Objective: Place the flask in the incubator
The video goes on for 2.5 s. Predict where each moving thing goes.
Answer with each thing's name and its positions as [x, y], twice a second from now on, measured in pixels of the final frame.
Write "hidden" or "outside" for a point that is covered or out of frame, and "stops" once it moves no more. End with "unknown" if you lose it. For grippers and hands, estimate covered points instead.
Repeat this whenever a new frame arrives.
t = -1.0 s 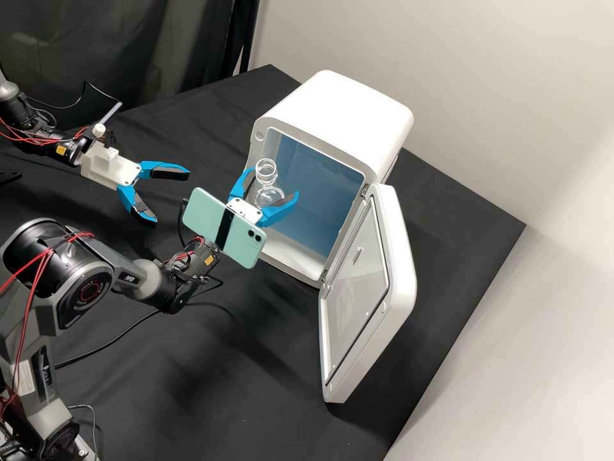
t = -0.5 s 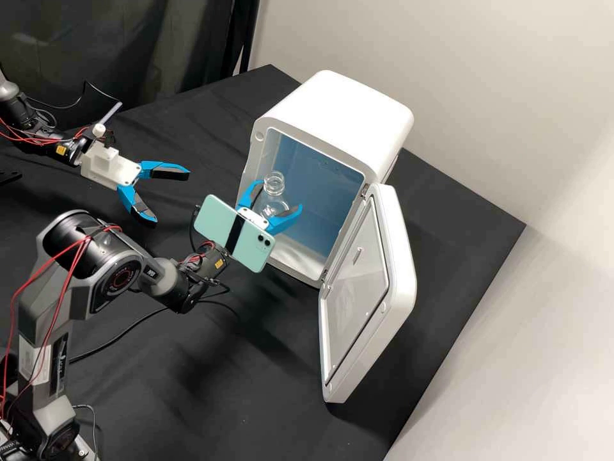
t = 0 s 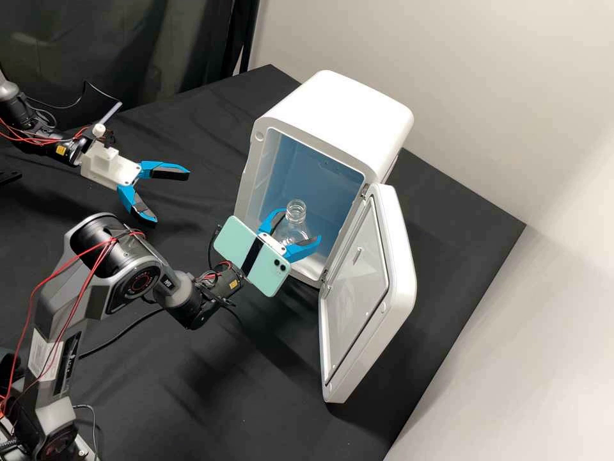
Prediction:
clear flask: [292, 229] [295, 220] [298, 218] [302, 215] [309, 213] [316, 211]
robot's right gripper: [301, 234] [305, 225] [306, 220] [309, 221] [316, 221] [323, 218]

